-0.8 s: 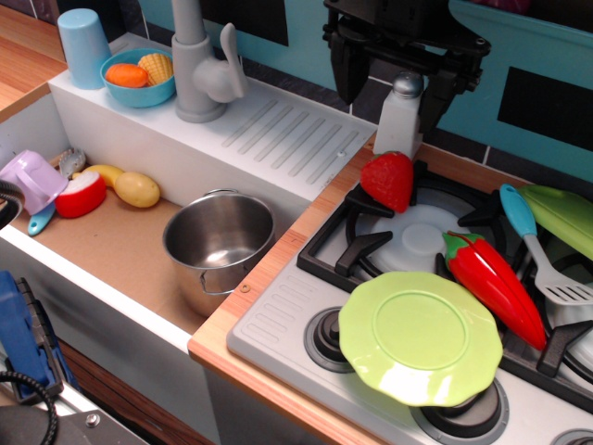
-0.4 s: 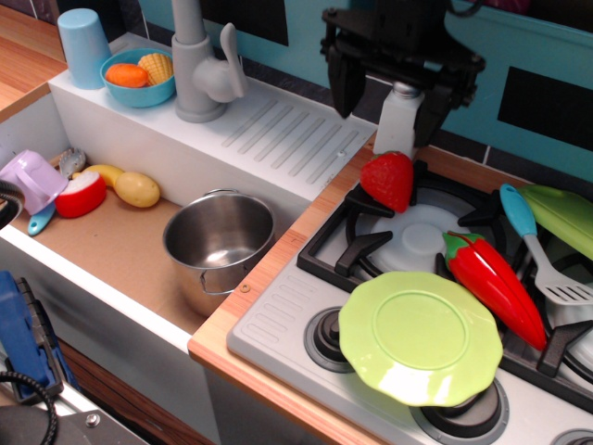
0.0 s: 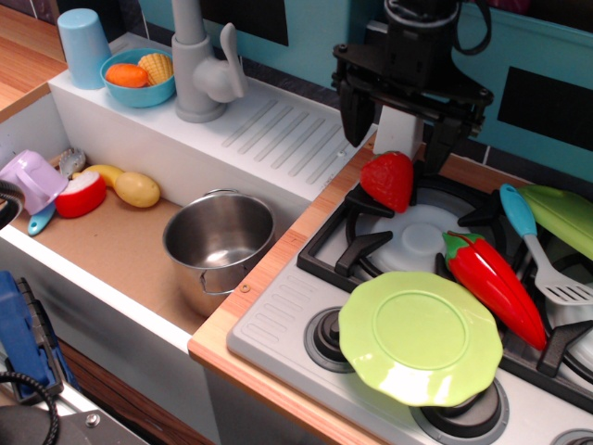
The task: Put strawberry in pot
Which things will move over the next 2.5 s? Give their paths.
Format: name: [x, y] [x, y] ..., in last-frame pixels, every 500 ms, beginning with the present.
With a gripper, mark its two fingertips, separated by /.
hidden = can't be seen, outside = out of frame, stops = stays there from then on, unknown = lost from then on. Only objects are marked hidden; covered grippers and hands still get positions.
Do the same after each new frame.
red strawberry: [388, 181] [389, 182] [391, 183] [358, 172] [302, 154] [258, 139]
black robot gripper: [356, 146]/[431, 174] [357, 162]/[427, 187] [358, 178]/[422, 200] [326, 173]/[386, 194] [272, 154]/[329, 177] [229, 138]/[284, 163]

